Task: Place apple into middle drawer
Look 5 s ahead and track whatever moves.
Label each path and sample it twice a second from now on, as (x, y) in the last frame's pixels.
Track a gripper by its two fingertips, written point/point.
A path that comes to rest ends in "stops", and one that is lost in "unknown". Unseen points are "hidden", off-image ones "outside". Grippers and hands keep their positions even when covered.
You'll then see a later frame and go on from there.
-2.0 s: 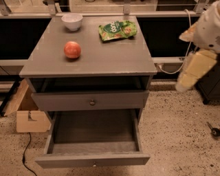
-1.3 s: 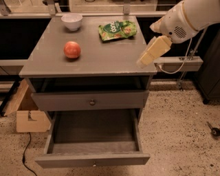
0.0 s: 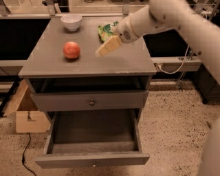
red apple: (72, 50) (72, 50) (72, 50) (72, 50) (72, 50) (71, 51) (72, 50) (77, 51) (86, 56) (94, 62) (102, 69)
gripper with yellow fingers: (97, 55)/(112, 30) (85, 55)/(101, 34) (75, 56)/(92, 37) (68, 55)/(85, 37) (63, 55)/(79, 39) (60, 55)/(71, 43) (62, 53)/(69, 44) (67, 53)/(74, 43) (76, 58)/(84, 47) (85, 65)/(92, 53) (93, 72)/(101, 59)

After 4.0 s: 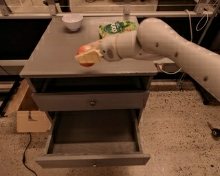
red apple: (86, 56) (94, 62) (102, 69) (104, 86) (106, 106) (106, 121) (102, 124) (100, 127) (97, 129) (95, 130) (93, 131)
gripper with yellow fingers: (76, 58)/(84, 47) (85, 65)/(92, 53) (93, 72)/(101, 59) (95, 88)/(103, 76) (96, 108)/(105, 97) (96, 122)/(106, 112) (94, 125)/(103, 116) (92, 128)/(100, 119) (90, 129)/(98, 122) (88, 131)/(97, 124) (87, 132)/(95, 124)

